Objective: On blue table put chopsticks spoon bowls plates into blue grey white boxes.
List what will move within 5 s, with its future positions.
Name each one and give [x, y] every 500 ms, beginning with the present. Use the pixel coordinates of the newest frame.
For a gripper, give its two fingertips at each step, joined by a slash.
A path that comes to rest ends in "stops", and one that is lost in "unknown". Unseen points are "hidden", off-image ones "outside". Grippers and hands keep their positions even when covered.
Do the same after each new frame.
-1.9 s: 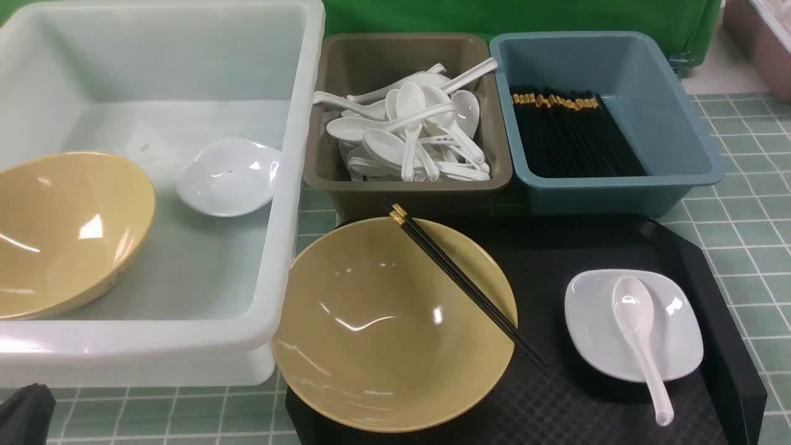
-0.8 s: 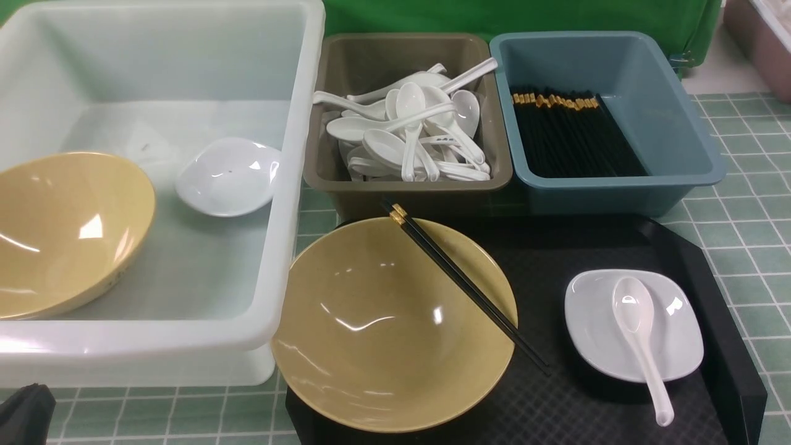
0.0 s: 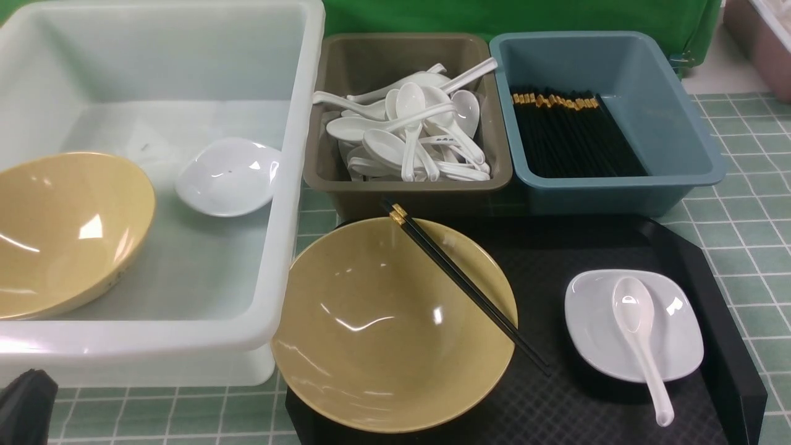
black chopsticks with gold bands: [467, 287] [467, 287] [467, 287] [467, 287] [467, 287] [467, 287] [467, 287] [469, 281] [496, 123] [574, 64] [559, 118]
robot's left gripper: [39, 388]/[39, 388] [46, 353]/[46, 353] outside [64, 257]/[64, 258] [216, 314]/[216, 314] [208, 311]/[208, 312] [207, 311]/[208, 311] [207, 308]/[208, 308] [280, 210]/[280, 210] [341, 106]/[341, 106] [332, 145]/[332, 145]
robot's right gripper: outside outside outside [771, 228]/[775, 226] [509, 254]/[512, 249] [440, 285]/[466, 251] [440, 285]/[467, 253] [448, 280]/[457, 269] [466, 117]/[478, 107] [577, 11]/[591, 9] [571, 89]/[597, 87]

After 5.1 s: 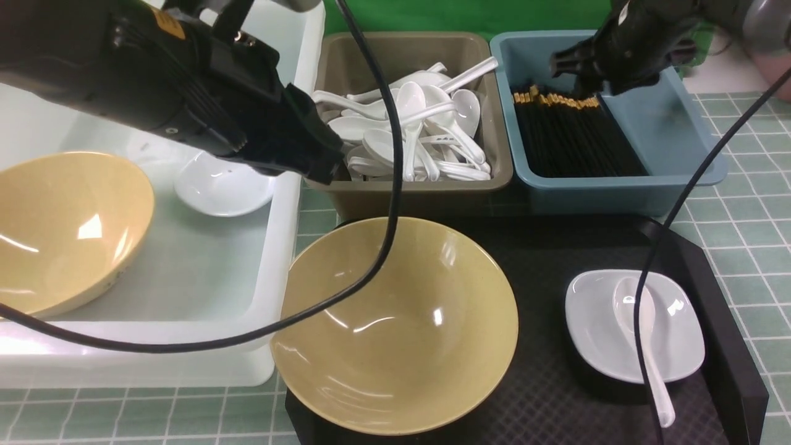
white soup spoon: [641, 344] [641, 344] [641, 344] [645, 351] [648, 336] [573, 87] [511, 102] [449, 117] [412, 126] stops
robot's left gripper: [331, 149]/[331, 149] [328, 183]/[329, 183] [341, 196]/[341, 196] [356, 205]/[356, 205] [337, 215]/[337, 215] [231, 229]/[231, 229] [200, 365]/[200, 365] [239, 301]/[240, 301] [324, 219]/[330, 223] [345, 206]/[371, 233] [352, 226]/[376, 251]
robot's right gripper: [579, 93]/[612, 90] [618, 168]/[659, 155] [656, 336]/[701, 327] [624, 363]/[665, 357] [632, 354]/[653, 350] [549, 108]/[570, 104] [442, 55]/[463, 54] [449, 83]/[494, 68] [529, 113]/[575, 87] [636, 275]/[680, 237] [653, 273]/[699, 234]

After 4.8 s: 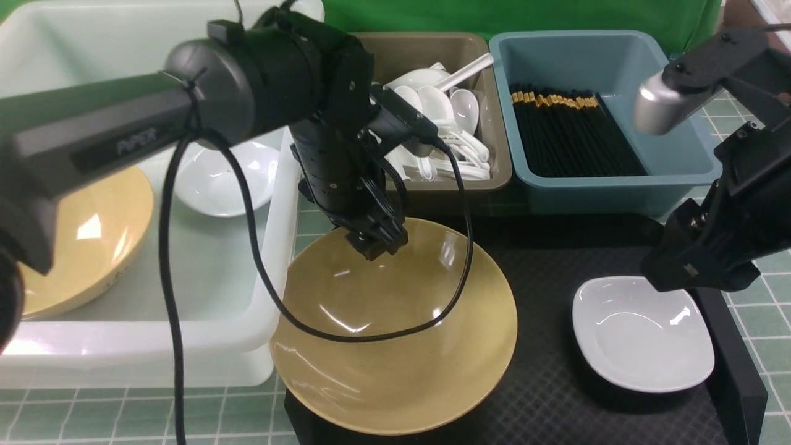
large tan bowl: [394, 325] [428, 313] [461, 302] [260, 161] [103, 171] [48, 199] [51, 221] [47, 226] stops
robot's left gripper: [349, 221]/[374, 246] [372, 269]/[380, 276] [395, 211]/[395, 212] [137, 120]/[138, 120] outside outside outside outside [382, 157]/[382, 157] [571, 263]/[573, 265] [576, 282]/[610, 306]
robot's right gripper: [653, 274]/[699, 235] [656, 264]/[692, 233] [666, 200]/[671, 196] [426, 142]/[429, 136] [266, 197]/[269, 191] [290, 204]/[292, 198] [286, 196]/[288, 190] [334, 169]/[338, 161] [606, 151]/[612, 144] outside outside

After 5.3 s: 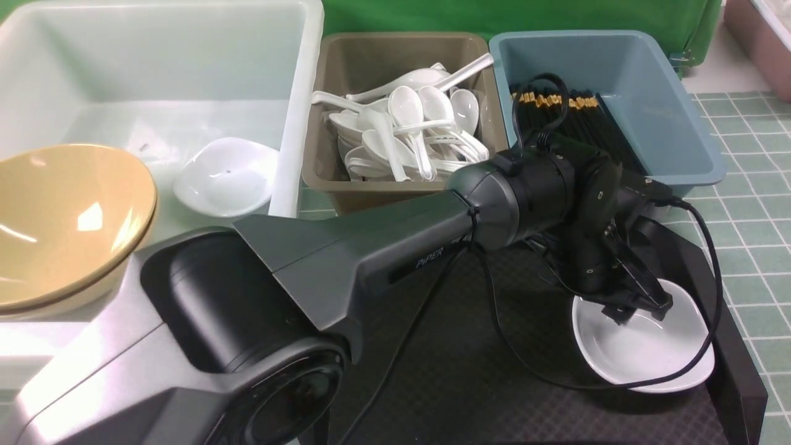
small white dish: [643, 334] [486, 254] [319, 169] [177, 100] [202, 140] [222, 174] stops
robot's left gripper: [595, 294]/[630, 314] [601, 265]/[602, 266] outside [114, 69]/[115, 69] [190, 123]/[192, 123] [164, 127]/[196, 132] [130, 1]/[156, 7] [59, 187]/[59, 187] outside outside [12, 374]/[13, 374]
robot's right gripper: outside outside [539, 203]/[544, 194] [349, 228]/[354, 217] [362, 242]/[368, 230] [376, 242]/[381, 230] [388, 240]/[394, 227] [460, 223]/[467, 206] [588, 276]/[598, 253] [700, 258]/[712, 229] [698, 261]/[711, 231]

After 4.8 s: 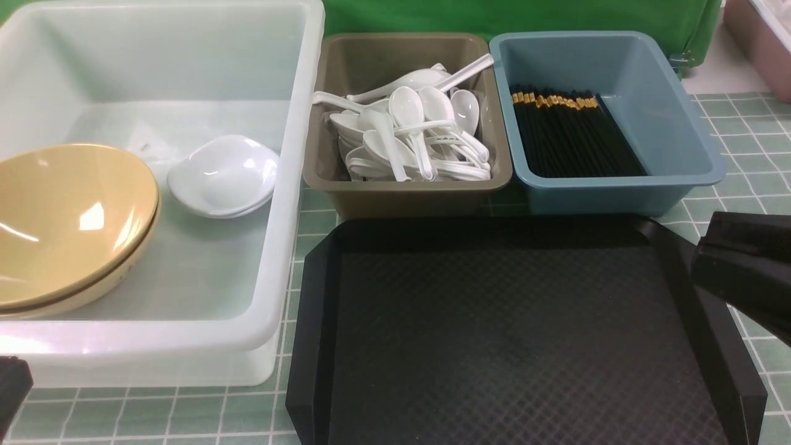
robot's left gripper: [13, 375]/[13, 375] [12, 374]/[13, 374] [12, 374]/[13, 374] [12, 372]/[12, 372] [11, 372]/[12, 372] [11, 372]/[12, 372] [36, 376]/[36, 376] [26, 378]/[26, 378] [32, 399]/[32, 399] stops
robot's right gripper: [698, 261]/[710, 231] [689, 261]/[696, 246] outside outside outside stops

